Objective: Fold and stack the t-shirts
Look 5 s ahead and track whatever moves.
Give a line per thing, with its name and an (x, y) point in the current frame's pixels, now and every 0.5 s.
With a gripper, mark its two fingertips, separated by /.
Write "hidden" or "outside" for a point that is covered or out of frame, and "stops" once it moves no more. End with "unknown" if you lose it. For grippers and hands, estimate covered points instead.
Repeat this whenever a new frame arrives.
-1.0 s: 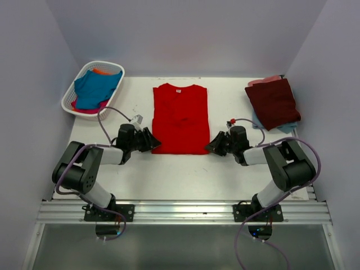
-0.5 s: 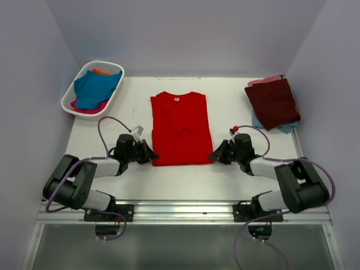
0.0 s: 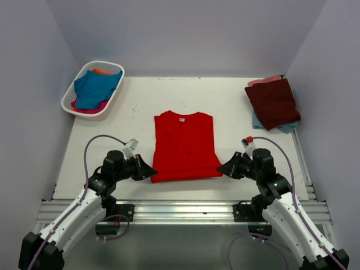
red t-shirt: (185, 148) (184, 144) (183, 136) (182, 129) (181, 127) (181, 127) (181, 127) (182, 126) (180, 128) (178, 131) (188, 116)
robot's left gripper: (157, 172)/(157, 172) (155, 169)/(155, 169) (159, 138)/(159, 138) (154, 115)/(161, 109) (149, 100)/(157, 96) (168, 111)/(168, 111) (180, 125)/(180, 125) (182, 126)/(182, 126) (183, 127)/(183, 127) (182, 128)/(182, 128) (173, 110)/(173, 110)
robot's right gripper: (218, 169)/(218, 169) (218, 168)/(218, 168) (211, 138)/(211, 138) (202, 108)/(212, 112) (206, 107)/(217, 111) (205, 124)/(205, 124) (203, 130)/(218, 134) (197, 122)/(208, 127) (185, 128)/(189, 129) (184, 130)/(185, 131) (194, 110)/(194, 110)

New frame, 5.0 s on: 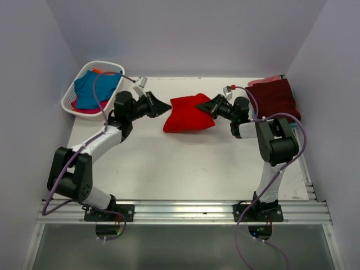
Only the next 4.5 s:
red t-shirt: (189, 114) (233, 71) (266, 70) (273, 73) (271, 90) (272, 95) (273, 96) (274, 98) stops
robot's left gripper: (171, 107)/(171, 107) (163, 122)/(163, 122) (163, 128)/(163, 128) (163, 131)/(163, 131) (164, 132)/(164, 132) (164, 133)/(164, 133) (164, 133)/(164, 133) (163, 135)/(163, 135) (161, 134)/(163, 134) (146, 127)/(158, 127)
robot's right gripper: (196, 106)/(196, 107) (237, 62)/(237, 63) (273, 55)/(274, 56) (277, 61)/(277, 63) (272, 93)/(273, 94) (284, 91)/(292, 109) (277, 102)/(277, 102) (274, 109)/(274, 109) (267, 106)/(268, 110) (203, 121)/(218, 120)

